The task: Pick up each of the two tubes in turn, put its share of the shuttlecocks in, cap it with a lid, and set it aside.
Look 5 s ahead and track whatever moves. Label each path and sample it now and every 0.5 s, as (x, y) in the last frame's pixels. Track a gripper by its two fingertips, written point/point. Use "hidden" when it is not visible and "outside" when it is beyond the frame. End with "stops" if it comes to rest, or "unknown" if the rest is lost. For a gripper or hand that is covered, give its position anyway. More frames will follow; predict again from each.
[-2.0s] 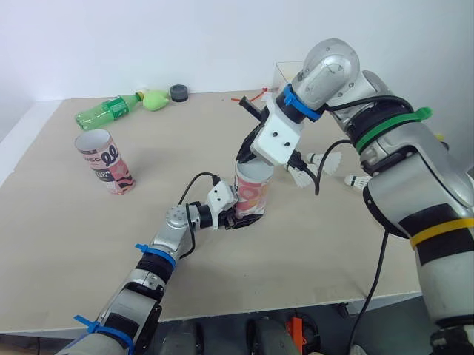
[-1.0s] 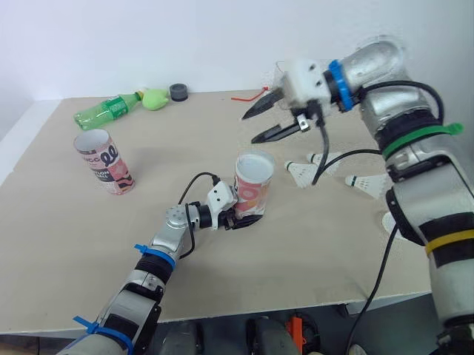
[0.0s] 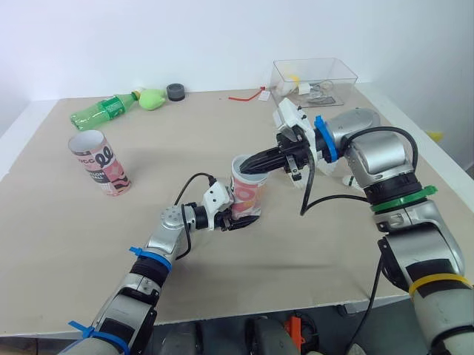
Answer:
orange and pink tube: (247, 190) (246, 191) (244, 194) (244, 195) (243, 202) (240, 207) (235, 206) (231, 207) (229, 208) stops
white round lid: (250, 169) (247, 170) (244, 172) (245, 174) (244, 181) (242, 185) (237, 185) (232, 186) (229, 187) stops
pink tube with navy lettering: (100, 164) (100, 166) (101, 169) (100, 169) (97, 169) (93, 170) stops
white shuttlecock: (364, 183) (362, 185) (358, 188) (359, 188) (358, 188) (355, 187) stops
left gripper: (253, 195)/(260, 217) (251, 195)/(258, 217) (250, 197)/(256, 218) (250, 199)/(257, 220) (247, 205)/(254, 231) (237, 208)/(243, 239) (223, 211)/(231, 241) (215, 217)/(225, 248) (209, 221)/(220, 251) (204, 222)/(217, 251) (204, 224)/(216, 254)
right gripper: (240, 167)/(241, 171) (237, 168)/(238, 172) (233, 172)/(235, 176) (266, 145)/(266, 157) (278, 161)/(273, 185) (259, 209)/(252, 239) (249, 217)/(241, 247) (242, 213)/(233, 242) (235, 211)/(226, 239) (229, 211)/(219, 240) (223, 211)/(212, 241)

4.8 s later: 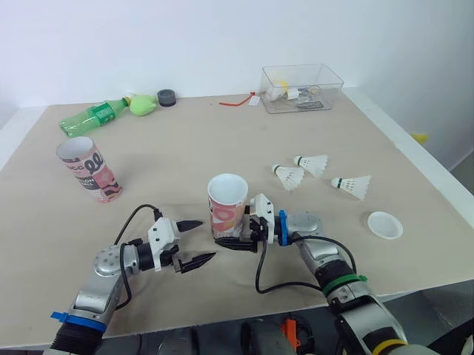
orange and pink tube: (227, 209) (227, 209) (232, 210) (332, 152) (437, 173) (447, 191) (444, 195) (444, 197) (437, 197) stops
white round lid: (227, 189) (226, 189) (233, 191) (351, 128) hidden (468, 173) (469, 174) (470, 175) (462, 174) stops
left gripper: (204, 223)/(216, 252) (204, 225)/(216, 256) (204, 220)/(218, 251) (222, 221)/(231, 256) (229, 222)/(237, 258) (232, 223)/(240, 259) (233, 223)/(241, 259) (234, 223)/(241, 259) (234, 222)/(241, 258) (219, 215)/(231, 245) (159, 197)/(187, 210)
right gripper: (224, 211)/(214, 241) (220, 211)/(210, 240) (224, 215)/(215, 238) (316, 163)/(291, 178) (420, 178)/(395, 186) (435, 193)/(411, 200) (438, 196)/(409, 205) (442, 201)/(407, 211) (418, 211)/(378, 221) (322, 204)/(297, 221) (259, 199)/(253, 228)

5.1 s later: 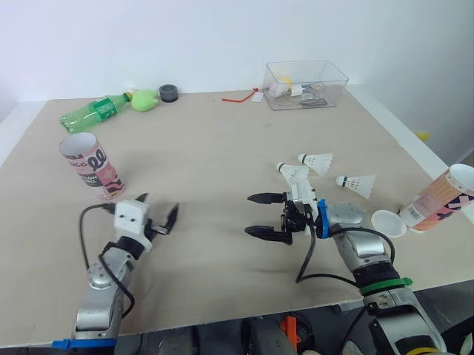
pink tube with navy lettering: (93, 167) (91, 166) (91, 166) (91, 166) (93, 165) (114, 169) (196, 183) (226, 192) (228, 191) (230, 190) (230, 186)
left gripper: (147, 194)/(179, 203) (92, 192)/(129, 190) (86, 192)/(122, 191) (89, 181)/(124, 180) (92, 178)/(124, 177) (112, 181)/(138, 184) (188, 191)/(201, 208) (218, 199)/(220, 220) (218, 201)/(220, 221) (219, 202)/(221, 222) (220, 198)/(223, 216)
right gripper: (247, 198)/(244, 230) (241, 191)/(237, 220) (244, 177)/(233, 203) (245, 178)/(233, 204) (248, 179)/(236, 205) (251, 179)/(239, 205) (257, 182)/(245, 208) (264, 183)/(251, 208) (280, 175)/(263, 192) (295, 167)/(274, 177) (293, 166)/(277, 171)

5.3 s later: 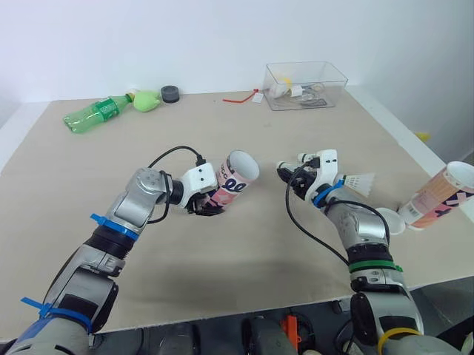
pink tube with navy lettering: (230, 183) (228, 192) (229, 196) (232, 198) (234, 197) (234, 195) stops
white shuttlecock: (293, 172) (295, 154) (281, 148) (260, 156) hidden hidden hidden hidden hidden hidden hidden
left gripper: (220, 194)/(225, 211) (218, 202)/(223, 221) (220, 208)/(223, 228) (222, 211)/(226, 231) (223, 211)/(226, 230) (223, 208)/(226, 227) (222, 205)/(226, 224) stops
right gripper: (289, 166)/(277, 169) (295, 156)/(288, 159) (290, 154)/(282, 161) (272, 163)/(264, 171) (274, 158)/(266, 170) (293, 142)/(280, 162) (312, 127)/(294, 154) (337, 162)/(313, 175) (371, 171)/(344, 183) (373, 178)/(346, 186) (366, 180)/(346, 186)

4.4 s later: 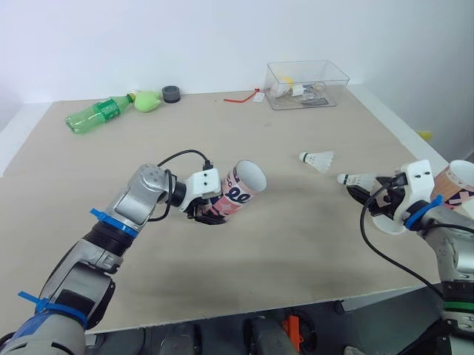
white shuttlecock: (358, 182) (358, 182) (358, 183) (357, 182) (352, 150) (306, 140) (267, 159) (255, 172) hidden hidden hidden
right gripper: (375, 177)/(347, 186) (368, 179)/(346, 186) (361, 181)/(345, 185) (355, 182)/(344, 184) (347, 154)/(339, 157) (306, 147)/(297, 155) (273, 163)/(263, 175) (251, 153)/(255, 186) (277, 127)/(273, 168) (307, 140)/(293, 166) (330, 158)/(306, 168)

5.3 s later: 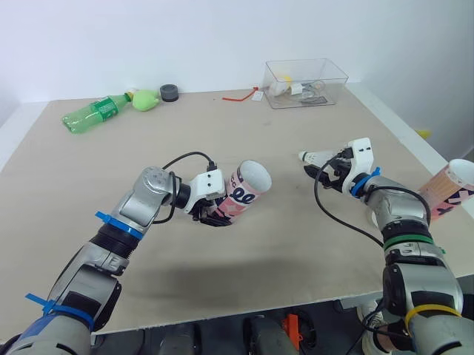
white shuttlecock: (316, 159) (316, 158) (310, 155) (276, 126) (271, 155) (259, 169) (251, 177) hidden hidden hidden hidden
right gripper: (327, 158)/(304, 167) (317, 160)/(305, 163) (311, 157)/(304, 160) (289, 134)/(279, 141) (287, 159)/(279, 169) (265, 146)/(268, 181) (249, 146)/(257, 189) (242, 165)/(248, 190) (235, 184)/(239, 192) (254, 164)/(256, 168) (279, 133)/(279, 138)

